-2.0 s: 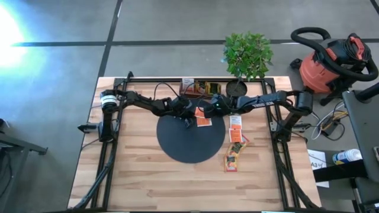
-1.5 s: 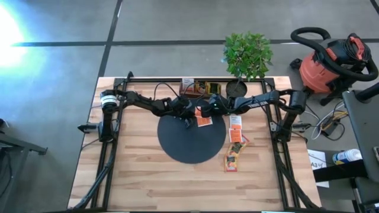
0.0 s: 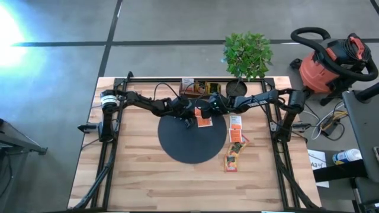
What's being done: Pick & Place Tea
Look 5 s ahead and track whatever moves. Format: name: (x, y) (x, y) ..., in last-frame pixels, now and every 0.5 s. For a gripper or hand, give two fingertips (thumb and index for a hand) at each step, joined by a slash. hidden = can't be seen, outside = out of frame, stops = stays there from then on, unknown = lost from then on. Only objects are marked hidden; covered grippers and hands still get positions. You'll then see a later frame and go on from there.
orange and white tea bag: (200, 112) (199, 110) (196, 106) (193, 99) (190, 93) (188, 92) (187, 91) (187, 92) stops
robot's left gripper: (194, 116)/(196, 119) (194, 116)/(196, 119) (193, 113)/(195, 116) (186, 109)/(188, 112) (182, 104)/(185, 107) (184, 100)/(187, 103) (186, 100)/(190, 102) (184, 97)/(187, 100) (183, 96)/(187, 99) (184, 97)/(186, 98) (184, 96)/(184, 96)
robot's right gripper: (204, 114)/(208, 114) (203, 112)/(204, 111) (199, 106)/(199, 106) (197, 96)/(197, 96) (193, 90)/(193, 90) (191, 90)/(191, 90) (190, 88)/(190, 88) (189, 90)/(189, 90) (188, 91)/(188, 91) stops

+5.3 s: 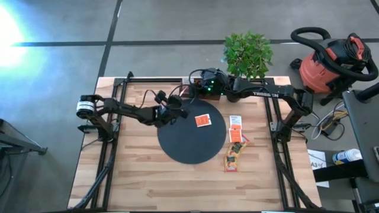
orange and white tea bag: (183, 92) (187, 90) (186, 82) (186, 83) (187, 84) (186, 86) (184, 86) (181, 86) stops
robot's left gripper: (181, 95)/(181, 95) (184, 93)/(184, 93) (182, 85)/(182, 85) (184, 86)/(184, 86) (184, 86)/(184, 86) (182, 90)/(182, 90) (181, 90)/(181, 91) (176, 85)/(178, 87) (171, 77)/(172, 79) (190, 107)/(190, 110) (198, 126)/(198, 129)
robot's right gripper: (189, 88)/(190, 88) (194, 79)/(197, 78) (195, 80)/(197, 79) (194, 82)/(197, 81) (195, 81)/(197, 80) (195, 80)/(198, 79) (196, 81)/(199, 79) (196, 81)/(199, 80) (196, 81)/(199, 80) (200, 94)/(202, 92) (211, 122)/(213, 120)

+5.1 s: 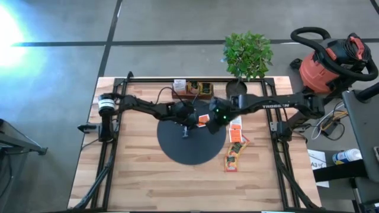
orange and white tea bag: (203, 121) (204, 121) (204, 122) (203, 123) (202, 124) (202, 125) (202, 125) (201, 122) (198, 117) (191, 104) (190, 99)
robot's left gripper: (199, 124)/(199, 127) (198, 121)/(199, 124) (198, 123)/(199, 126) (199, 125)/(199, 128) (197, 128)/(198, 130) (197, 128)/(197, 131) (197, 128)/(197, 130) (197, 121)/(198, 124) (194, 118)/(195, 121) (191, 115)/(193, 117) (188, 104)/(190, 107)
robot's right gripper: (212, 126)/(215, 124) (211, 130)/(214, 128) (213, 126)/(216, 125) (209, 126)/(212, 126) (207, 124)/(210, 123) (207, 124)/(210, 123) (202, 125)/(205, 124) (206, 125)/(207, 125) (202, 121)/(202, 121) (194, 109)/(195, 109) (190, 105)/(190, 105)

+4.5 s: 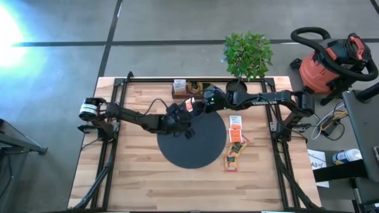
orange and white tea bag: (191, 104) (190, 99) (189, 93) (190, 95) (189, 96) (189, 96) (189, 96) (187, 100) (182, 106) (176, 105) (176, 106)
robot's left gripper: (191, 115)/(193, 117) (188, 104)/(190, 107) (183, 103)/(189, 107) (181, 100)/(187, 104) (184, 95)/(190, 99) (186, 95)/(188, 97) (188, 96)/(189, 97) (185, 101)/(185, 101) (180, 109)/(180, 109) (175, 108)/(175, 108) (175, 111)/(175, 111)
robot's right gripper: (194, 109)/(195, 109) (190, 105)/(190, 105) (189, 102)/(189, 102) (189, 102)/(189, 102) (188, 103)/(188, 103) (188, 104)/(188, 104) (187, 103)/(187, 103) (189, 100)/(190, 100) (194, 110)/(194, 105) (185, 106)/(186, 98) (180, 107)/(181, 100)

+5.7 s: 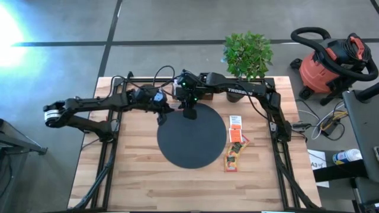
orange and white tea bag: (176, 106) (177, 105) (178, 104) (177, 102) (176, 92) (181, 85) (179, 83) (178, 84) stops
human hand: outside outside outside outside outside outside (142, 211)/(145, 206) (143, 208)/(146, 202) (145, 203)/(144, 197) outside outside
robot's left gripper: (174, 108)/(174, 110) (170, 103)/(171, 106) (175, 103)/(176, 105) (174, 105)/(174, 105) (172, 94)/(172, 94) (179, 87)/(179, 87) (177, 87)/(177, 87) (175, 87)/(175, 87) (171, 86)/(171, 88) (169, 74)/(170, 77) (185, 107)/(185, 110)
robot's right gripper: (180, 108)/(180, 108) (181, 107)/(181, 107) (181, 109)/(181, 109) (181, 108)/(181, 107) (186, 105)/(187, 98) (193, 102)/(195, 96) (195, 104)/(196, 98) (196, 106)/(197, 100) (195, 105)/(196, 99) (195, 105)/(197, 99) (211, 119)/(213, 114)

